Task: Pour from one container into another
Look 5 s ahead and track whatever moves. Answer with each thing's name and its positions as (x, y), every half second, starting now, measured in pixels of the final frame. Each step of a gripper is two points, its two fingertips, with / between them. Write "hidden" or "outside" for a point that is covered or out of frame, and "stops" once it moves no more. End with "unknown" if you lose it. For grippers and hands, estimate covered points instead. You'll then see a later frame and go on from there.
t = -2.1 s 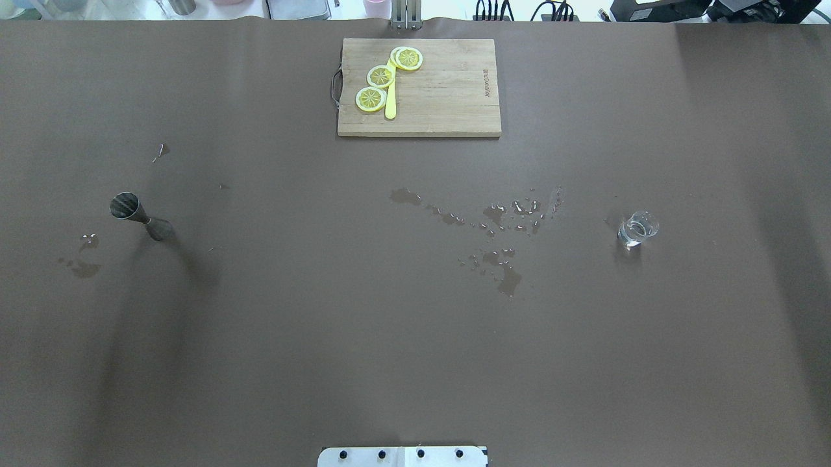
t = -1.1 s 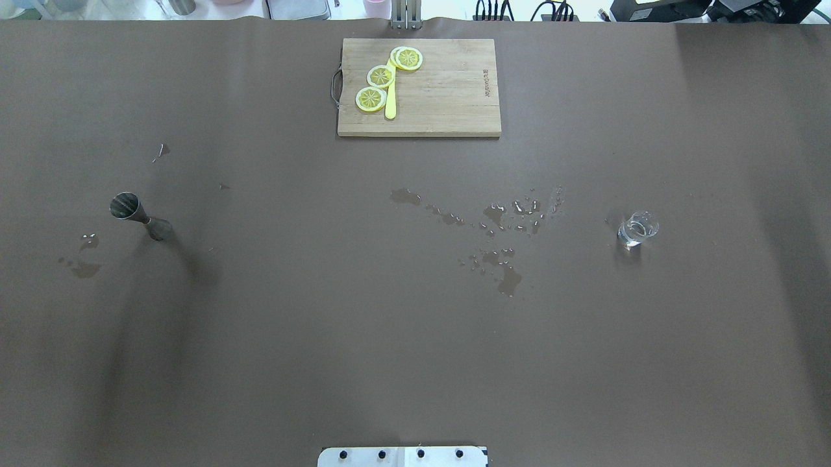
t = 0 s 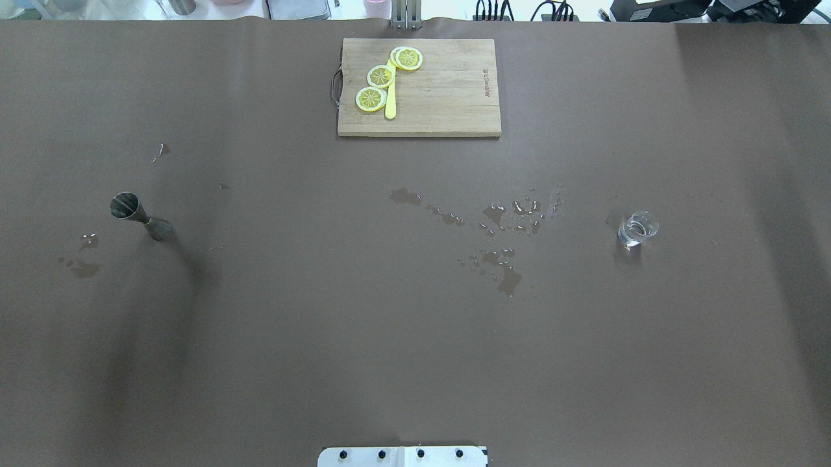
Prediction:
robot's left gripper: outside outside outside outside outside/(47, 179) (53, 215)/(108, 205) (82, 237)/(135, 229) (91, 256)/(146, 253) (102, 255)/(155, 250) (112, 236)/(164, 231) (113, 224)/(164, 219)
robot's right gripper: outside outside outside (812, 170)/outside (797, 180)/(818, 157) (781, 186)/(794, 164) (752, 193)/(756, 164) (741, 191)/(743, 160) (735, 195)/(736, 162) (694, 215)/(694, 179) (679, 227)/(679, 191)

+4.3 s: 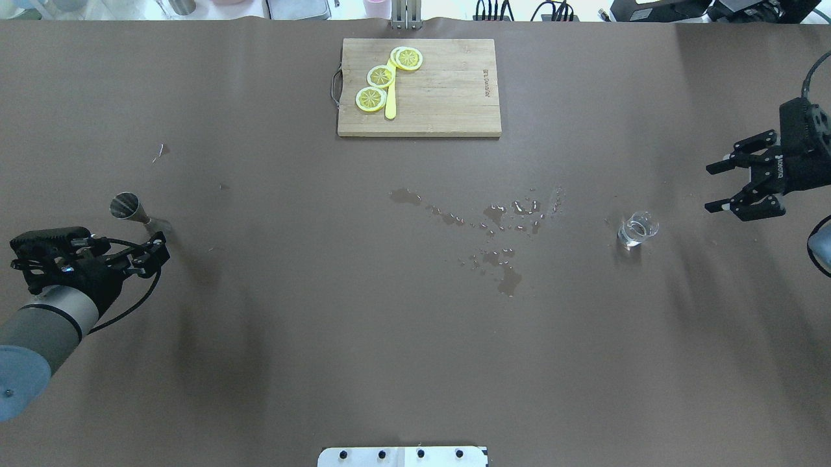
steel jigger: (142, 218) (142, 218) (142, 218) (142, 218) (145, 214) (155, 204) (165, 195) (238, 180) (328, 173) (379, 182) (406, 200)
robot's left gripper: (111, 242)/(162, 237) (109, 228)/(161, 224) (130, 220)/(178, 215) (129, 217)/(173, 212) (135, 213)/(162, 210) (141, 206)/(153, 206) (164, 192)/(176, 195) (246, 180)/(256, 185) (325, 168)/(334, 175) (399, 181)/(407, 190) (415, 207)/(421, 216)
robot's right gripper: (709, 206)/(710, 171) (682, 224)/(682, 188) (679, 231)/(679, 196) (684, 239)/(684, 204) (674, 237)/(673, 203) (656, 237)/(657, 203) (651, 237)/(652, 203) (642, 238)/(643, 204) (636, 241)/(637, 207) (633, 241)/(634, 207) (628, 242)/(630, 208)

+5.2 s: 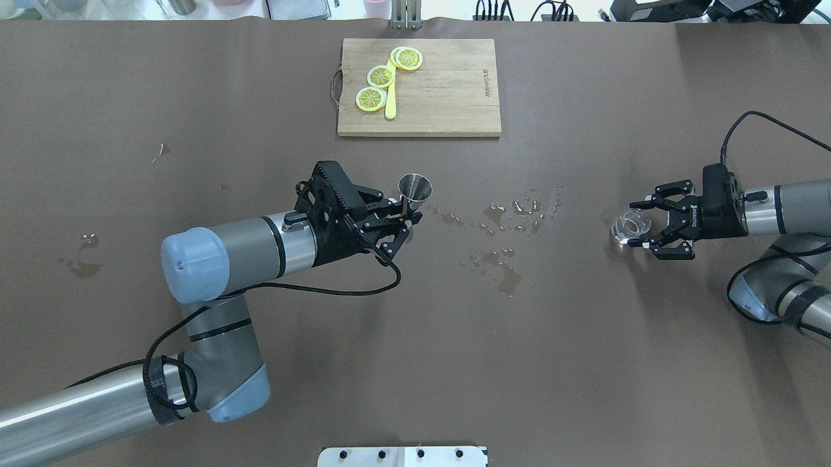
small clear glass cup: (630, 227) (630, 226) (630, 225) (630, 224) (630, 222) (630, 221) (634, 222) (641, 213) (642, 207) (635, 202) (627, 193)
robot's left gripper: (416, 209)/(423, 219) (416, 199)/(423, 208) (419, 192)/(427, 201) (419, 192)/(426, 202) (417, 197)/(424, 206) (416, 203)/(423, 213) (413, 205)/(420, 214) (411, 203)/(419, 212) (418, 216)/(425, 225) (433, 211)/(440, 221) (428, 203)/(435, 212)
robot's right gripper: (626, 242)/(629, 209) (622, 241)/(625, 208) (619, 235)/(625, 204) (616, 235)/(623, 204) (612, 236)/(619, 205) (615, 232)/(621, 212) (618, 232)/(623, 212) (624, 225)/(629, 204) (630, 220)/(633, 197) (624, 219)/(623, 195) (613, 207)/(607, 182)

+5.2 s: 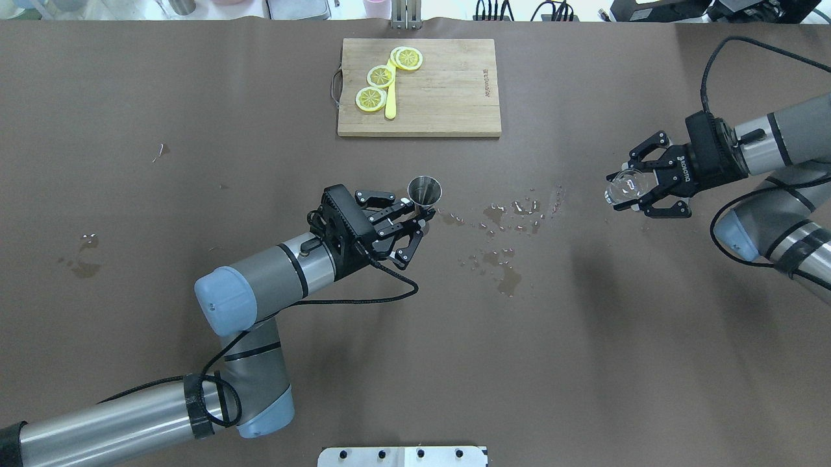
small clear glass cup: (625, 189) (613, 171) (603, 159) (582, 149) (562, 140) (542, 130) (527, 135) (512, 140) (500, 146) (489, 155) (490, 161)
robot's right gripper: (608, 201)/(601, 175) (597, 187)/(590, 161) (591, 180)/(584, 154) (575, 170)/(569, 143) (550, 153)/(544, 126) (529, 156)/(523, 128) (514, 169)/(509, 142) (503, 173)/(499, 145) (486, 180)/(484, 151) (480, 183)/(479, 154) (487, 193)/(486, 163)

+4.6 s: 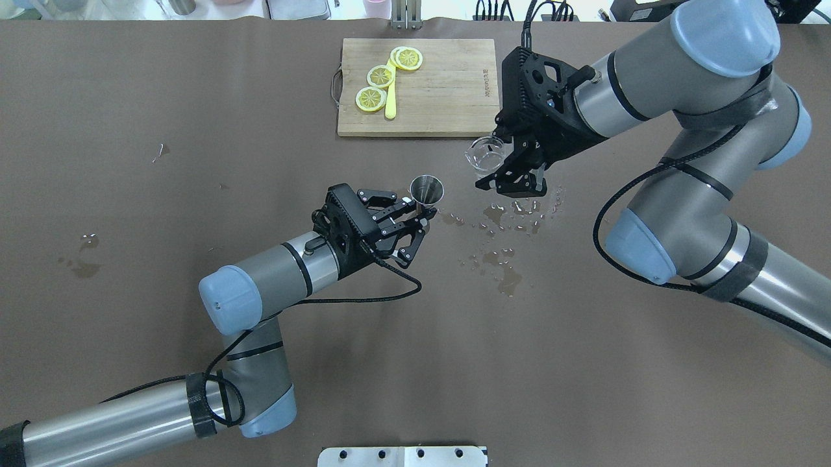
small clear glass cup: (487, 157) (491, 162) (491, 167) (482, 170) (474, 173) (470, 173) (462, 168) (456, 163) (454, 162) (450, 163) (446, 167)
robot's right gripper: (479, 185)/(479, 156) (488, 194)/(487, 164) (489, 197)/(487, 167) (484, 201)/(482, 171) (473, 205)/(472, 175) (467, 205)/(466, 176) (459, 199)/(458, 170) (457, 196)/(457, 167) (457, 195)/(457, 166) (452, 197)/(453, 167) (449, 201)/(451, 171)

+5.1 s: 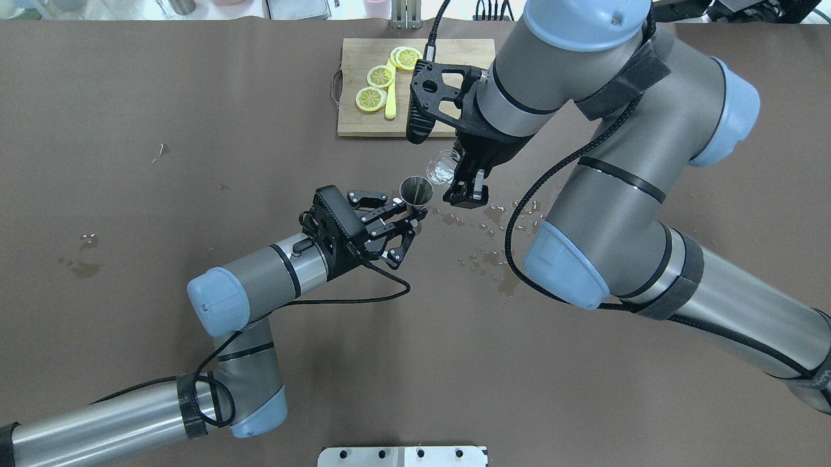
steel jigger: (415, 206) (415, 206) (415, 206) (415, 206) (415, 206) (415, 206) (415, 206) (415, 206) (414, 206) (409, 198) (397, 173)
small clear glass cup: (445, 167) (441, 180) (444, 181) (446, 180) (440, 180) (435, 180) (452, 175) (469, 170) (495, 162) (553, 139) (581, 119)
robot's left gripper: (420, 202)/(427, 212) (420, 203)/(427, 212) (420, 203)/(427, 212) (420, 203)/(427, 212) (419, 203)/(427, 212) (419, 203)/(427, 212) (419, 203)/(427, 212) (419, 203)/(427, 212) (418, 203)/(425, 212) (412, 197)/(419, 206) (400, 167)/(408, 176)
robot's right gripper: (449, 201)/(451, 172) (446, 210)/(447, 180) (453, 214)/(455, 184) (453, 211)/(455, 181) (447, 209)/(450, 179) (447, 208)/(450, 179) (443, 210)/(445, 180) (453, 210)/(455, 180) (497, 198)/(496, 166) (550, 174)/(548, 143) (578, 155)/(577, 124)

